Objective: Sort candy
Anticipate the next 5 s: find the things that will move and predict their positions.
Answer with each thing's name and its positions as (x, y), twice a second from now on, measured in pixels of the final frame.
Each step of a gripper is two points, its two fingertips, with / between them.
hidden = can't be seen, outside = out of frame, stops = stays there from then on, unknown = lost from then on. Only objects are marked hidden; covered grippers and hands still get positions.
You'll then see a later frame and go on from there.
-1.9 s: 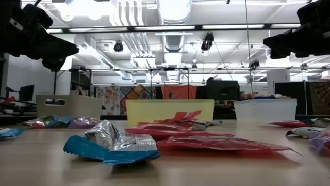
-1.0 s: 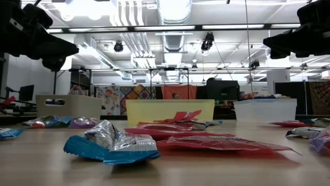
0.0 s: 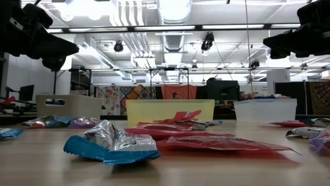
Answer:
purple candy packet: (84, 122) (84, 122) (84, 122) (84, 122) (84, 122) (84, 122) (84, 122) (85, 122) (102, 99) (134, 89) (162, 90)
robot's left gripper: (78, 50)/(76, 49) outside (90, 15)/(89, 12) (95, 55)/(95, 53) (89, 85)/(89, 85) (88, 106)/(85, 111) (83, 120)/(82, 124) (82, 125)/(82, 125) (101, 94)/(101, 94) (141, 55)/(141, 55) (159, 88)/(159, 88)
robot's right gripper: (267, 48)/(265, 49) (261, 52)/(260, 53) (256, 52)/(256, 54) (255, 54)/(255, 55) (256, 56)/(256, 58) (256, 59)/(256, 60) (255, 71)/(255, 72) stops

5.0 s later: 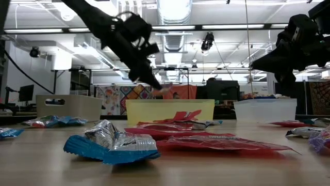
robot's left gripper: (159, 88)/(159, 88) (156, 107)/(156, 107) (155, 107)/(155, 108) (156, 91)/(156, 93) (155, 51)/(155, 49) (135, 30)/(133, 26) (133, 27)/(131, 22) stops
robot's right gripper: (255, 72)/(255, 74) (255, 72)/(255, 74) (255, 73)/(255, 74) (254, 69)/(254, 71) (253, 61)/(253, 63) (252, 57)/(252, 59) (246, 60)/(247, 62) (257, 80)/(258, 81) (305, 95)/(305, 96) outside outside

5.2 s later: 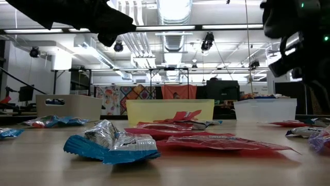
silver and blue candy packet: (319, 123) (320, 123) (287, 86) (254, 71) (238, 76) (251, 86) (260, 95) stops
robot's left gripper: (134, 28)/(132, 22) (134, 28)/(132, 22) (134, 28)/(132, 22) (135, 27)/(134, 22) (135, 27)/(134, 21) (135, 27)/(134, 21) (136, 27)/(134, 22) (142, 39)/(141, 34) (145, 57)/(144, 53) (143, 71)/(134, 68) (152, 94)/(145, 95)
robot's right gripper: outside outside (320, 100)/(319, 100) (231, 64)/(231, 64) (248, 81)/(249, 81) (259, 88)/(260, 88) (257, 89)/(261, 88) (256, 89)/(260, 88) (242, 73)/(244, 73) (236, 60)/(237, 61) (237, 57)/(238, 59)

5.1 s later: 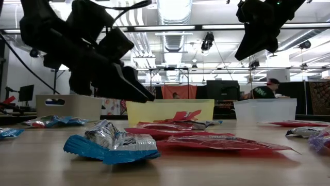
red candy packet: (164, 127) (164, 127) (168, 126) (166, 126) (164, 117) (143, 71) (92, 75) (72, 85) hidden hidden hidden
robot's left gripper: (153, 98)/(146, 100) (154, 114)/(149, 119) (153, 125)/(149, 130) (151, 128)/(150, 129) (151, 115)/(150, 115) (133, 72)/(132, 72) (79, 72)/(81, 72) (70, 82)/(73, 83) (68, 84)/(75, 86) (80, 83)/(87, 84) (107, 63)/(110, 62)
robot's right gripper: (237, 57)/(238, 59) (238, 59)/(239, 60) (238, 59)/(239, 60) (238, 59)/(239, 60) (238, 59)/(239, 61) (238, 59)/(239, 61) (237, 60)/(239, 61) (237, 60)/(238, 61) (237, 60)/(238, 61) (237, 60)/(238, 61) (251, 83)/(252, 86)

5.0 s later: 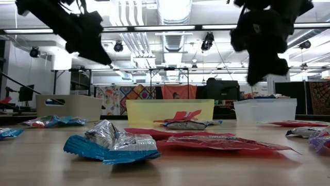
silver and blue candy packet: hidden hidden hidden hidden hidden hidden hidden (265, 70) (248, 78) (253, 88) (258, 97)
robot's right gripper: (251, 83)/(252, 86) outside outside outside outside outside (327, 95)/outside (243, 65)/(245, 67) (250, 84)/(253, 84) (258, 98)/(261, 98) (255, 101)/(261, 99)

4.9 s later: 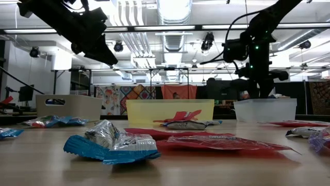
red candy packet: (180, 117) (180, 117) (180, 117) (180, 117) (180, 117) (180, 116) (179, 114) (174, 98) (148, 82) (92, 70) (75, 73)
robot's left gripper: (112, 63)/(116, 62) (117, 61)/(120, 59) (143, 64)/(142, 64) (163, 74)/(165, 76) (178, 98)/(182, 107) (178, 107)/(182, 115) (176, 112)/(179, 116) (179, 98)/(179, 98) (152, 51)/(152, 51) (91, 53)/(91, 53) (77, 63)/(77, 63)
robot's right gripper: (255, 102)/(262, 101) (249, 87)/(256, 87) (239, 64)/(244, 66) (233, 62)/(238, 65) stops

